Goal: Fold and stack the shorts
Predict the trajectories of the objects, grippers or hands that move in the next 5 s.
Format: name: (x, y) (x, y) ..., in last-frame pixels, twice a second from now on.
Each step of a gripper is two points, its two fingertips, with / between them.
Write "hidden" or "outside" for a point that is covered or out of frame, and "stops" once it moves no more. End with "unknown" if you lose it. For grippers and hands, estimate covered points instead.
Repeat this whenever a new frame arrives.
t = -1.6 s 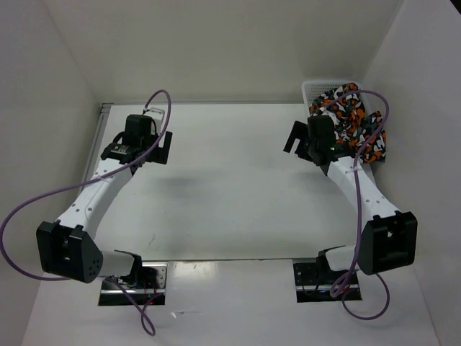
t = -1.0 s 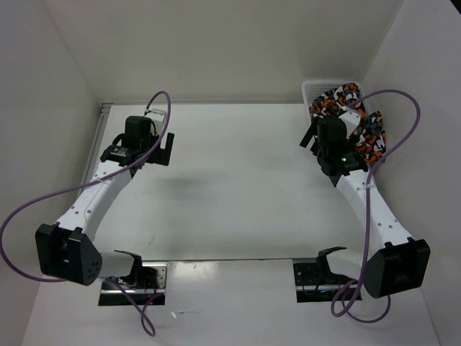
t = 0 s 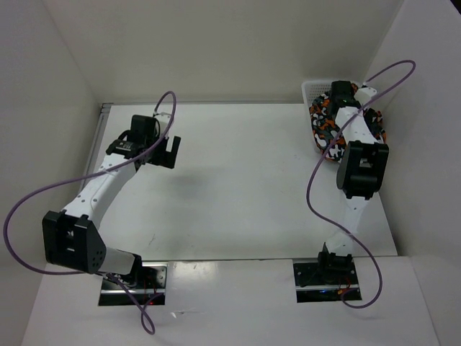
orange camouflage shorts: (344, 125) (344, 125) (344, 125) (344, 125) (344, 125) (334, 113) (291, 127) (250, 185) (237, 206) (237, 206) (237, 201)
robot's left gripper: (151, 154)/(174, 161) (154, 152)/(176, 159) (153, 153)/(176, 160) (153, 153)/(176, 160) (153, 154)/(176, 160) (153, 151)/(176, 158) (136, 142)/(161, 147) (131, 130)/(156, 136) (167, 167)/(185, 174) (200, 197)/(212, 210) (215, 195)/(215, 195)
robot's right gripper: (352, 124)/(363, 131) (351, 114)/(370, 130) (347, 124)/(363, 141) (351, 129)/(366, 145) (349, 142)/(352, 145) (343, 70)/(343, 70) outside (245, 62)/(272, 69) (266, 142)/(289, 147) (261, 192)/(281, 202) (263, 190)/(263, 190)

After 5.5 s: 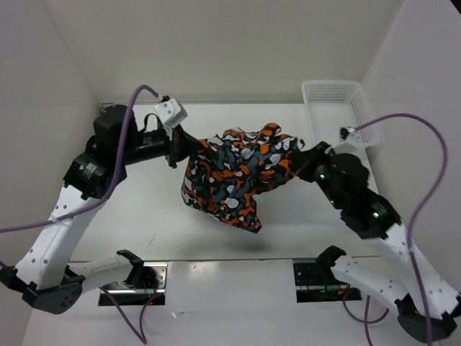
orange camouflage shorts: (234, 174) (228, 198) (226, 196) (226, 196) (226, 195) (227, 187) (223, 187) (223, 186) (218, 133) (204, 126) (222, 168)
robot's left gripper: (204, 143)/(204, 143) (188, 109)/(208, 123) (193, 175)/(195, 177) (210, 214)/(220, 230) (220, 223)/(220, 223) (197, 167)/(197, 167) (182, 167)/(182, 167) (183, 167)/(183, 167) (166, 111)/(166, 111) (131, 96)/(131, 96) (141, 170)/(157, 171)
robot's right gripper: (292, 152)/(292, 152) (268, 128)/(278, 132) (279, 160)/(282, 162) (264, 195)/(279, 206) (246, 225)/(262, 232) (242, 218)/(258, 225) (248, 228)/(263, 236) (241, 232)/(242, 232) (271, 124)/(271, 124) (278, 117)/(278, 117) (279, 176)/(295, 188)

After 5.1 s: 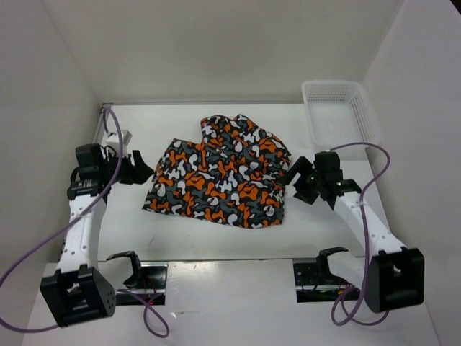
orange camouflage shorts: (225, 177) (225, 177) (225, 177) (225, 177) (225, 177) (224, 162) (218, 134) (208, 109) (181, 137) (178, 168) (195, 187)
robot's left gripper: (140, 169)/(153, 171) (148, 209)/(164, 208) (143, 212)/(161, 211) (153, 203)/(153, 203) (153, 202)/(153, 202) (151, 201)/(151, 201) (134, 126)/(134, 126) (81, 42)/(81, 42) (30, 13)/(30, 13) (136, 105)/(136, 105) (150, 114)/(150, 114)
robot's right gripper: (278, 181)/(293, 194) (278, 203)/(286, 217) (278, 205)/(286, 220) (275, 212)/(284, 227) (274, 216)/(281, 227) (268, 212)/(268, 212) (278, 123)/(278, 123) (298, 87)/(298, 87) (307, 119)/(307, 119) (264, 139)/(266, 141) (261, 141)/(266, 145)

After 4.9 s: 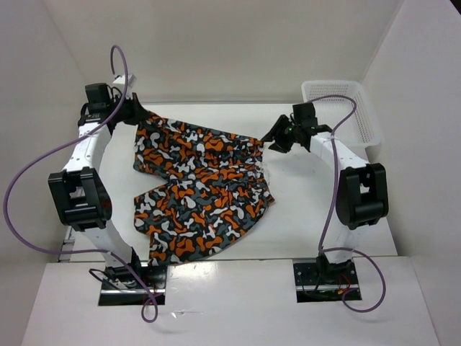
robot's right gripper: (262, 141)/(269, 147) (251, 148)/(258, 156) (250, 135)/(255, 142) (249, 131)/(255, 136) (248, 147)/(253, 150) (248, 153)/(249, 153) (249, 156)/(255, 158) (248, 164)/(248, 164) (266, 163)/(266, 163) (256, 143)/(265, 150) (252, 141)/(261, 153)

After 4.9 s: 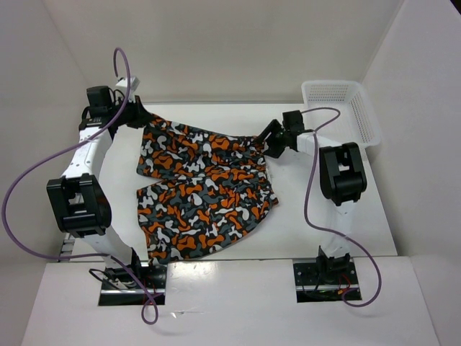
orange camouflage shorts: (200, 187) (200, 187) (199, 186) (198, 184) (198, 184) (203, 173) (205, 157) (211, 170) (212, 184) (212, 191) (212, 193)
robot's left gripper: (153, 117)/(153, 117) (153, 116)/(153, 116) (153, 116)/(153, 116) (153, 116)/(153, 116) (153, 116)/(153, 116) (152, 99)/(152, 99) (152, 81)/(152, 81) (155, 127)/(155, 127) (152, 164)/(152, 164) (150, 206)/(162, 211) (158, 199)/(159, 199)
robot's right gripper: (253, 141)/(263, 152) (256, 136)/(263, 148) (252, 128)/(258, 140) (250, 126)/(256, 140) (254, 134)/(254, 134) (265, 124)/(265, 124) (270, 112)/(270, 112) (279, 131)/(279, 131) (284, 170)/(284, 170) (285, 189)/(287, 191) (281, 166)/(281, 166)

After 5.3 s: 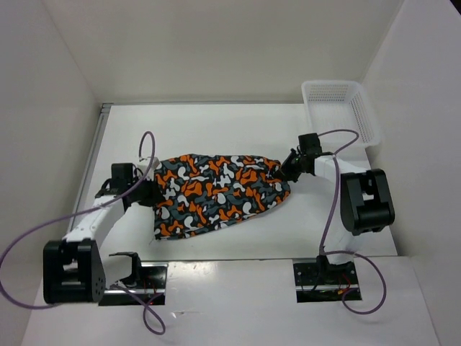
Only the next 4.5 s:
orange camouflage shorts: (212, 193) (205, 191) (202, 189) (200, 187) (204, 185) (214, 180) (223, 176) (226, 172) (217, 173) (212, 175)
robot's left gripper: (163, 199)/(164, 199) (169, 180)/(170, 180) (158, 150)/(173, 152) (160, 190)/(172, 192) (156, 188)/(169, 190) (149, 177)/(158, 177) (167, 184)/(167, 184) (180, 188)/(180, 188) stops
robot's right gripper: (274, 175)/(274, 175) (260, 188)/(261, 188) (267, 159)/(281, 172) (263, 193)/(277, 203) (266, 192)/(266, 192) (282, 183)/(282, 183) (287, 169)/(287, 169) (275, 150)/(275, 150) (230, 150)/(230, 150) (206, 148)/(206, 148)

